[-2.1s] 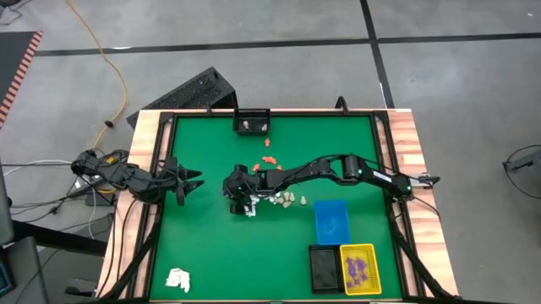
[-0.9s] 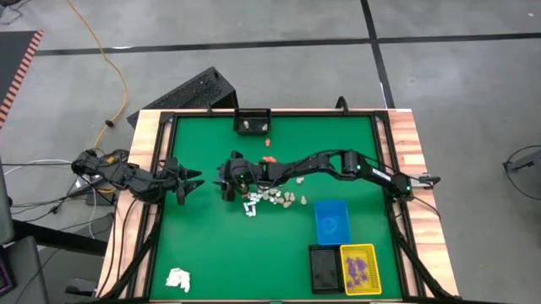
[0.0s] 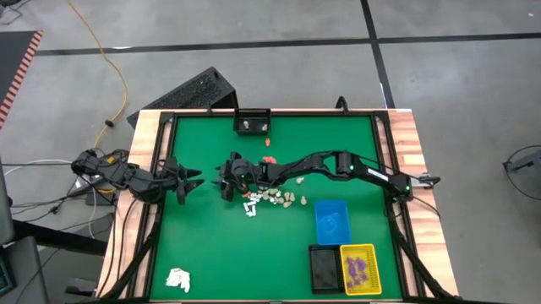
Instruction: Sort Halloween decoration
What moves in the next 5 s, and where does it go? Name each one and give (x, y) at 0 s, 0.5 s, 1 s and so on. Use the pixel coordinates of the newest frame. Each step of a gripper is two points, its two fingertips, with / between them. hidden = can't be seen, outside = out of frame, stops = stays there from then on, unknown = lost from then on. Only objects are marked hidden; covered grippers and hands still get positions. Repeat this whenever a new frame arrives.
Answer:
robot's right gripper: (213, 181)/(217, 169) (219, 183)/(223, 173) (222, 178)/(222, 177) (217, 173)/(217, 173) (236, 165)/(236, 165) (307, 214)/(307, 214) (362, 269)/(362, 269) (366, 278)/(366, 278) (363, 272)/(363, 272) (362, 270)/(364, 268) (363, 276)/(368, 266)

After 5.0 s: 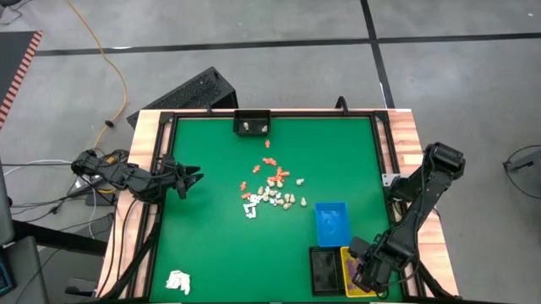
small beige skull: (300, 181) (300, 181) (300, 181) (300, 181) hidden hidden (300, 181) (300, 180) (299, 174) (280, 159) hidden
robot's right gripper: (363, 276)/(368, 266) (363, 273)/(368, 264) (322, 225)/(323, 215) (300, 185)/(304, 175) (296, 185)/(298, 176) (299, 184)/(300, 175) (297, 185)/(298, 177) (299, 184)/(300, 181) (298, 178)/(298, 176) (278, 162)/(279, 160) (252, 138)/(253, 135)

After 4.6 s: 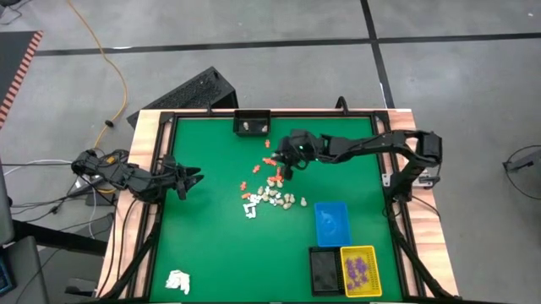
small beige skull: (276, 155) hidden hidden (259, 129) stops
robot's right gripper: (272, 157)/(273, 154) (248, 131)/(249, 129) (252, 119)/(257, 115) (257, 128)/(262, 120) (306, 172)/(308, 162) (291, 191)/(294, 181) (285, 189)/(287, 178) (288, 191)/(289, 180) (281, 174)/(284, 165) (283, 175)/(285, 166) (282, 178)/(284, 170)

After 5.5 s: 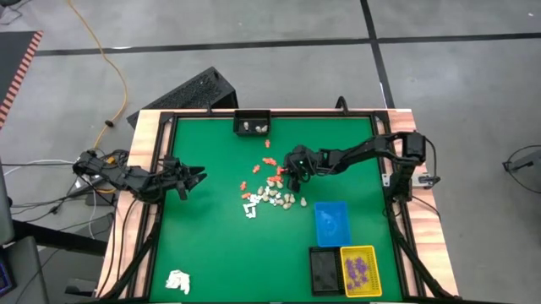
small orange decoration: (285, 171) (294, 170) (328, 200) hidden hidden hidden (330, 218) stops
robot's right gripper: (283, 174)/(284, 173) (292, 172)/(292, 171) (327, 202)/(327, 201) (333, 219)/(334, 217) (333, 224)/(336, 218) (314, 220)/(315, 213) (286, 192)/(288, 184) (258, 213)/(257, 205) (252, 219)/(251, 211) (253, 214)/(253, 207) (253, 210)/(253, 210)

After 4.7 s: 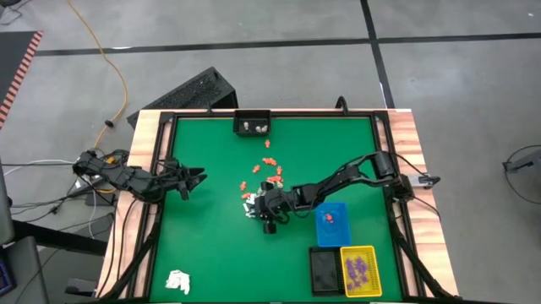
white toy bone: (254, 211) (254, 210) (256, 210) (293, 240) (323, 266) hidden hidden hidden hidden (322, 263) (322, 263)
robot's right gripper: (254, 212)/(254, 208) (254, 209)/(254, 209) (255, 211)/(255, 211) (283, 232)/(283, 232) (320, 264)/(320, 264) (330, 278)/(330, 277) (327, 278)/(329, 272) (328, 269)/(330, 262) (329, 248)/(332, 241) (327, 241)/(330, 235) (303, 230)/(305, 223)

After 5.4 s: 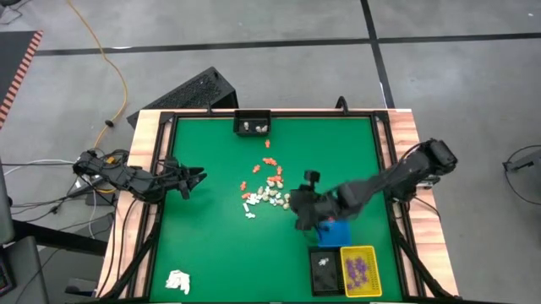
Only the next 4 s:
small orange decoration: (272, 161) (272, 161) (272, 161) (273, 160) (273, 159) (270, 157) (276, 160) (319, 188) (330, 212)
robot's right gripper: (289, 198)/(290, 191) (279, 164)/(281, 158) (272, 165)/(276, 157) (271, 164)/(275, 157) (276, 161)/(278, 157) (272, 159)/(272, 159) (274, 158)/(274, 158) (322, 191)/(322, 191) (339, 217)/(339, 216)

